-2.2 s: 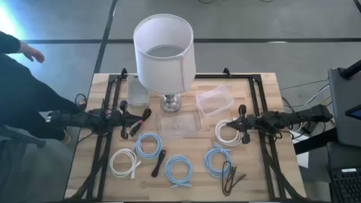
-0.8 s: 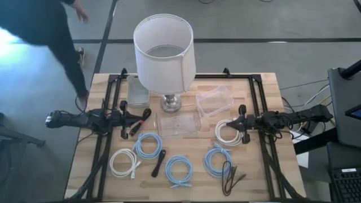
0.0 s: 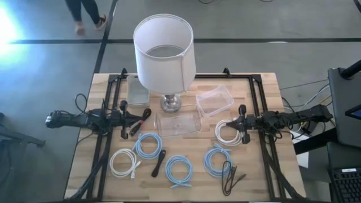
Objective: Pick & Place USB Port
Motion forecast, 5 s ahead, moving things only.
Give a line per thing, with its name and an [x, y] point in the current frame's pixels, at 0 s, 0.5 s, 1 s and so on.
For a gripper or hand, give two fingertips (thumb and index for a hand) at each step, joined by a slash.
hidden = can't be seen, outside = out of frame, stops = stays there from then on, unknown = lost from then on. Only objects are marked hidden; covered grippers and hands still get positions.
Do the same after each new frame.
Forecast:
robot's right gripper: [226, 124]/[226, 124] [226, 124]/[226, 124] [226, 124]/[226, 124] [226, 124]/[226, 124] [226, 124]/[226, 124] [226, 124]/[226, 124] [226, 124]/[226, 124] [226, 124]/[226, 124] [229, 122]/[229, 122] [234, 106]/[234, 106] [239, 101]/[239, 101]

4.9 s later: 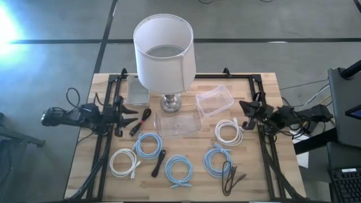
black cable with red tie: [141, 122] [141, 122] [141, 122] [141, 122] hidden hidden hidden hidden hidden hidden [135, 93]
robot's left gripper: [140, 114]/[140, 119] [139, 115]/[140, 121] [137, 123]/[140, 127] [137, 125]/[139, 129] [135, 126]/[136, 127] [133, 106]/[135, 108] [130, 93]/[132, 94] [132, 91]/[135, 93] [132, 90]/[136, 94] [138, 103]/[141, 106] [147, 126]/[148, 129]
robot's right gripper: [239, 101]/[239, 101] [235, 103]/[236, 100] [224, 105]/[226, 100] [217, 106]/[219, 100] [216, 106]/[218, 101] [216, 106]/[218, 101] [216, 106]/[218, 101] [216, 106]/[218, 101] [216, 106]/[218, 101] [215, 108]/[217, 101] [208, 111]/[210, 103]

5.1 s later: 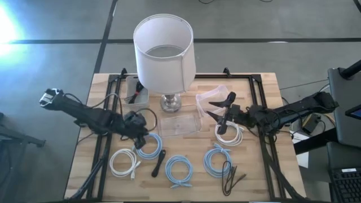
tightly bundled black cable: [159, 163] [159, 163] [159, 163] [159, 163] [160, 164] [161, 166] [161, 167] [161, 166] [161, 165] [157, 152] [152, 136]
robot's left gripper: [148, 131]/[149, 134] [154, 139]/[156, 142] [159, 160]/[160, 163] [160, 163]/[162, 165] [161, 164]/[161, 164] [161, 167]/[162, 169] [161, 171]/[164, 176] [159, 166]/[163, 171] [161, 161]/[164, 165] [163, 158]/[163, 159] [152, 134]/[152, 134]
robot's right gripper: [206, 111]/[208, 103] [196, 110]/[199, 102] stops

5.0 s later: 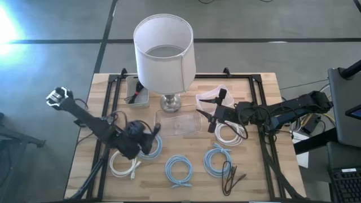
tightly bundled black cable: [152, 136] [142, 112] [135, 90] stops
robot's left gripper: [152, 134]/[152, 134] [135, 99]/[135, 99] [134, 89]/[134, 89] [131, 88]/[131, 88] [133, 89]/[136, 91] [141, 92]/[143, 94] [148, 100]/[149, 102] [149, 101]/[151, 104] stops
robot's right gripper: [197, 109]/[199, 100] [197, 109]/[199, 100] [197, 109]/[199, 101] [197, 111]/[199, 104] [200, 122]/[202, 115] [201, 126]/[203, 119] [219, 152]/[222, 148] [231, 176]/[236, 173] [225, 185]/[231, 183] [219, 187]/[225, 184] [219, 186]/[223, 183]

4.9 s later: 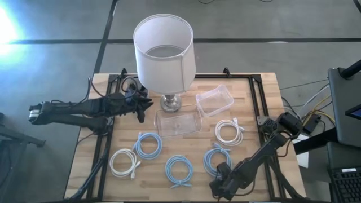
loosely looped black cable: hidden [217, 181] [209, 179] [197, 160] [191, 133] [187, 120] [186, 119] [182, 117] [177, 117] [161, 111] [136, 90]
coiled blue cable: [217, 162] [212, 158] [208, 155] stops
human hand on the left: outside outside outside outside outside [39, 15]/[33, 18] [21, 54]/[16, 58] [9, 53]/[5, 56] outside outside outside
robot's left gripper: [151, 99]/[153, 102] [151, 99]/[153, 102] [153, 100]/[155, 103] [166, 118]/[166, 121] [171, 123]/[171, 126] [177, 125]/[177, 128] [179, 124]/[179, 127] [179, 123]/[179, 123] [175, 122]/[175, 123] [158, 117]/[158, 117] [135, 96]/[135, 97]
robot's right gripper: [218, 186]/[224, 184] [218, 187]/[218, 186] [215, 191]/[215, 191] [198, 167]/[198, 167] [189, 128]/[189, 128] [185, 124]/[185, 124] [184, 125]/[184, 125] [181, 124]/[183, 122] [182, 128]/[185, 123] [184, 130]/[187, 126] [184, 130]/[187, 125]

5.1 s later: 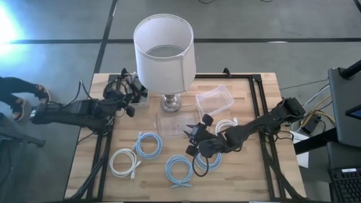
loosely looped black cable: [131, 86] [134, 86] [135, 89] [135, 92] stops
coiled blue cable: [208, 155] [208, 155] [208, 155] [208, 155] [208, 155] [208, 155] [208, 155] [206, 155] [202, 157] [196, 164] [186, 134]
coiled blue cable: [179, 171] [179, 171] [179, 171] [179, 171] [179, 171] [179, 171] [179, 171] [179, 171] [177, 172] [173, 176] [172, 178]
robot's left gripper: [133, 94]/[133, 94] [135, 93]/[136, 93] [136, 91]/[137, 91] [138, 90]/[141, 92] [133, 84]/[138, 88] [134, 86]/[139, 90] [136, 93]/[140, 96] stops
robot's right gripper: [184, 130]/[187, 125] [184, 130]/[187, 126] [184, 130]/[187, 126] [184, 131]/[186, 127] [184, 133]/[186, 128] [192, 141]/[194, 137] [210, 150]/[213, 146] [215, 148]/[218, 145] [211, 148]/[212, 146] [199, 153]/[200, 152] [190, 122]/[190, 121]

